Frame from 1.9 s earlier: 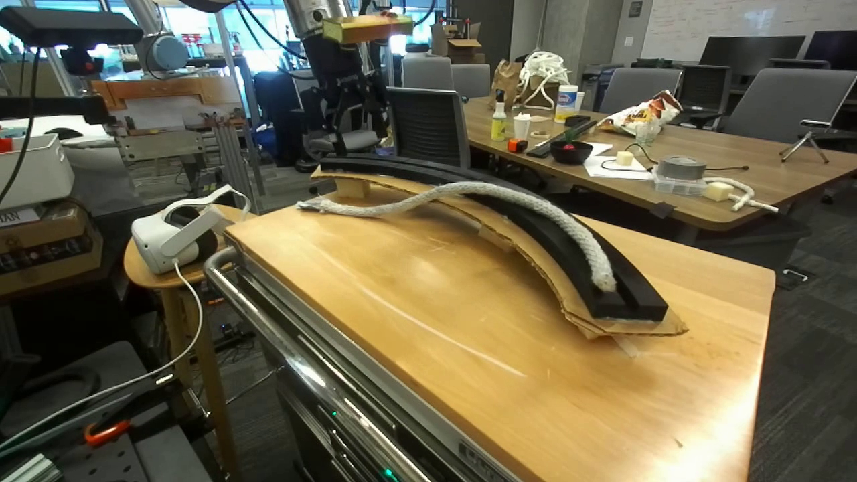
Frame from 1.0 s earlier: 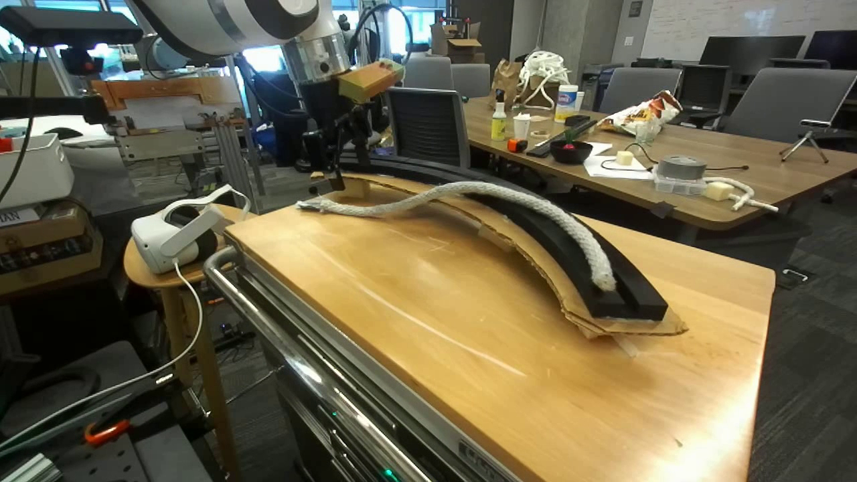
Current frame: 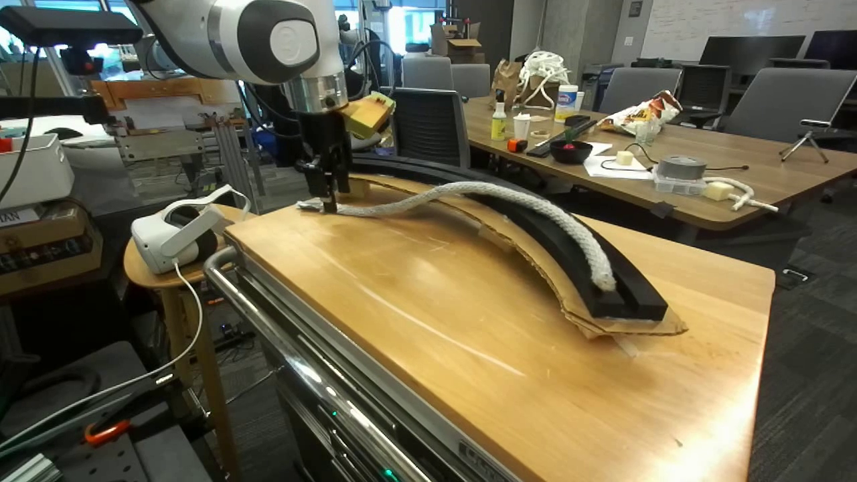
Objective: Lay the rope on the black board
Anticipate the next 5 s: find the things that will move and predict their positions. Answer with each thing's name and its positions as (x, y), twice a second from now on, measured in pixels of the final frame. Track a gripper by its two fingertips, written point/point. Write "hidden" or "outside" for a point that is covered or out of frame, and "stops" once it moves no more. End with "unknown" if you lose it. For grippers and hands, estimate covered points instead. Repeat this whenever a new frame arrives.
white rope: (477, 191) (477, 191) (477, 191) (487, 194) (510, 202) (519, 206) (522, 191) (516, 180) (514, 181) (512, 184) (506, 184)
gripper: (343, 193)/(331, 211) (343, 204)/(329, 224) (342, 211)/(337, 219) (348, 211)/(345, 215) (377, 179)/(374, 184) (405, 149)/(402, 154) (432, 91)/(431, 97) (420, 61)/(420, 66) (429, 94)/(428, 97) (425, 97)/(425, 101) (409, 111)/(411, 114)

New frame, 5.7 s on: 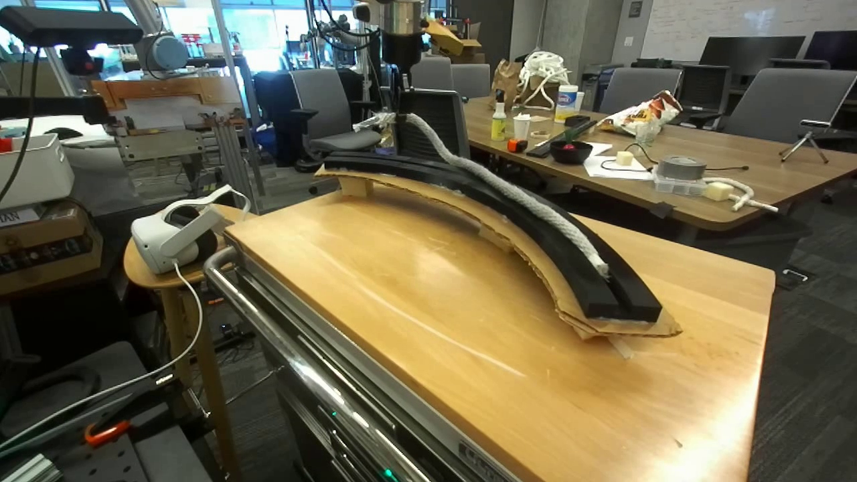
white rope: (498, 185) (495, 182) (492, 178) (485, 175) stops
gripper: (400, 121)/(401, 124) (404, 111)/(406, 113) (408, 106)/(409, 108) (383, 98)/(382, 99) (371, 135)/(370, 136) (374, 122)/(372, 123) (368, 113)/(365, 113) (362, 118)/(359, 118) (357, 114)/(353, 113) (370, 146)/(366, 145) (373, 148)/(370, 147)

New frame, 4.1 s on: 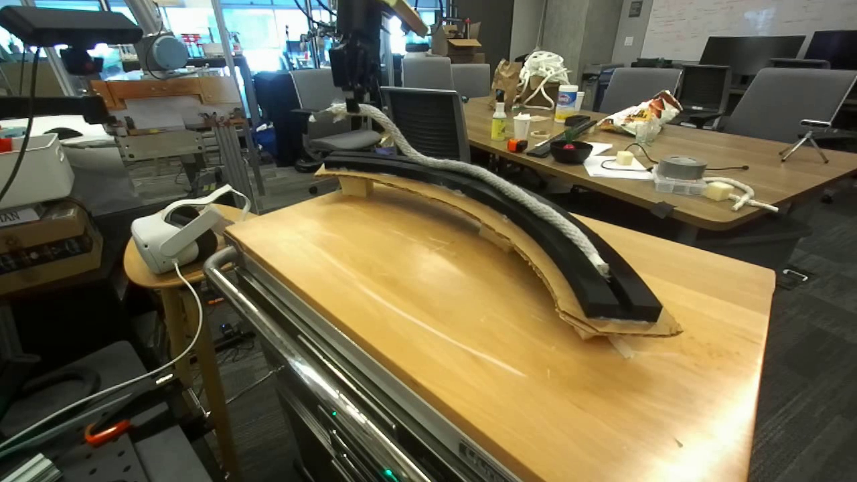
gripper: (358, 116)/(354, 115) (371, 149)/(367, 148) (372, 145)/(368, 145) (359, 138)/(356, 138) (359, 149)/(356, 149) (357, 148)/(353, 147) (356, 155)/(352, 154) (380, 129)/(367, 129) (411, 81)/(386, 84) (414, 73)/(398, 75) (469, 58)/(436, 58)

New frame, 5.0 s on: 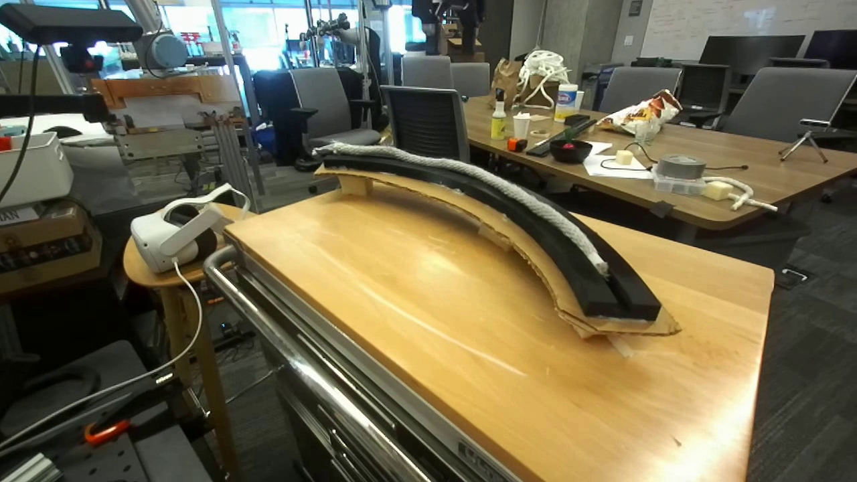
gripper: (469, 58)/(436, 58) (474, 64)/(435, 63) (513, 97)/(462, 95) (563, 132)/(502, 123) (567, 167)/(508, 162) (575, 170)/(516, 169) (579, 194)/(519, 194) (580, 219)/(521, 220) (590, 223)/(535, 225) (581, 228)/(551, 229) (579, 231)/(571, 232)

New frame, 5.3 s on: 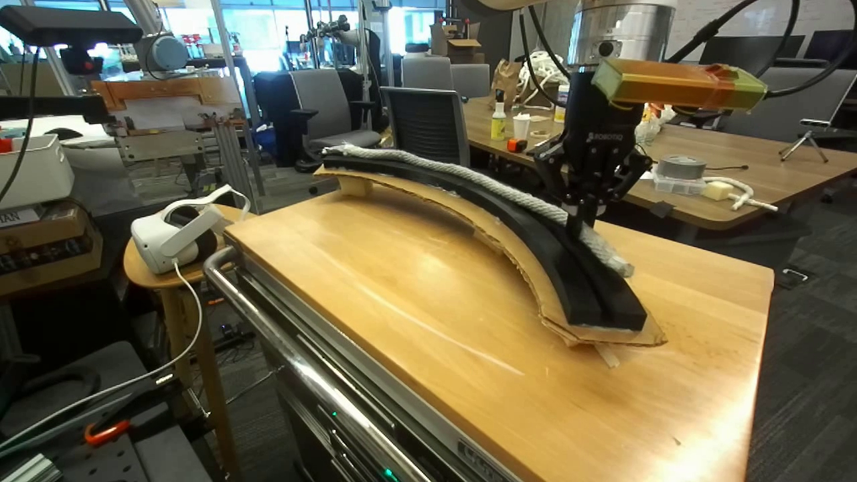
white rope: (497, 187) (495, 187) (493, 187) (498, 191) (500, 191) (509, 192) (519, 193) (530, 194) stops
curved black board on cardboard base: (497, 213) (497, 213) (496, 214) (494, 215) (499, 213) (506, 210) (512, 207) (519, 205) stops
gripper: (583, 237)/(575, 237) (577, 245)/(568, 245) (569, 249)/(560, 249) (567, 258)/(558, 258) (577, 263)/(551, 261) (606, 196)/(542, 203) (611, 96)/(546, 124) (590, 95)/(527, 126) (575, 81)/(528, 117) (525, 47)/(490, 82) (525, 95)/(491, 122)

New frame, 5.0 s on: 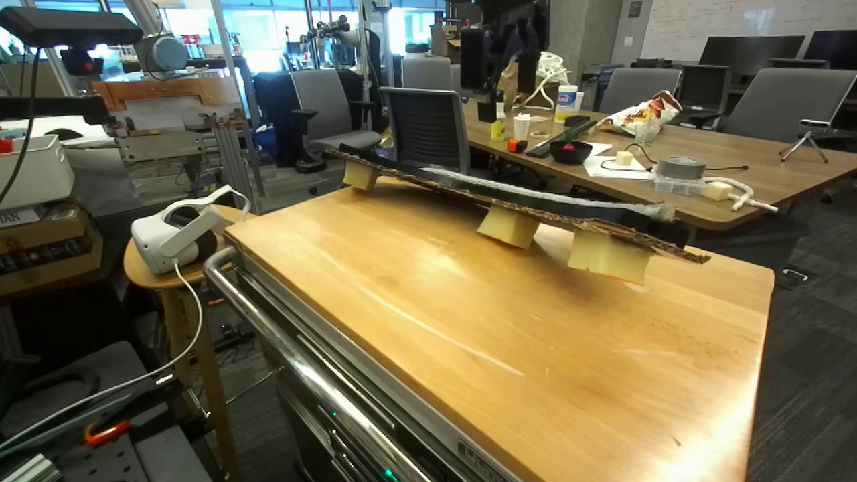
curved black board on cardboard base: (520, 205) (520, 205) (520, 205) (520, 205) (520, 205) (520, 205) (519, 206) (517, 207) (509, 208) stops
gripper: (525, 95)/(491, 122) (467, 113)/(446, 127) (447, 134)/(444, 136) (453, 147)/(452, 147) (457, 162)/(457, 162) (454, 172)/(454, 172) (454, 183)/(454, 184) (449, 190)/(449, 191) (442, 196)/(442, 196) stops

